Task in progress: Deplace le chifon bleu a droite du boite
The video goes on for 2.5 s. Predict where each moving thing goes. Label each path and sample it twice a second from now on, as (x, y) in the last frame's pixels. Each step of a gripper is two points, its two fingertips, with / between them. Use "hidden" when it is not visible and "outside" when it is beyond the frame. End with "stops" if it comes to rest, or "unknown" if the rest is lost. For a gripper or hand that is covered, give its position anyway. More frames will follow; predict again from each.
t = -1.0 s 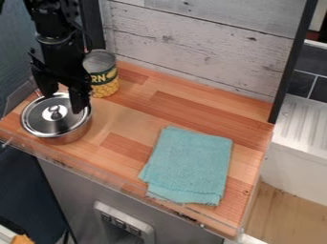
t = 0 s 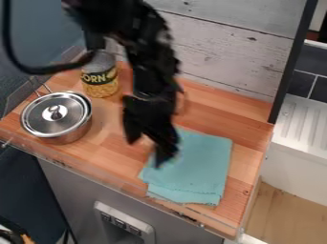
blue cloth: (188, 166) (188, 164) (190, 151) (186, 134) (183, 117) (180, 103)
black robot gripper: (131, 143)/(157, 167) (184, 165)/(213, 194) (189, 155)/(216, 179) (183, 130)/(211, 151) (178, 104)/(206, 124) (173, 84)/(202, 102)

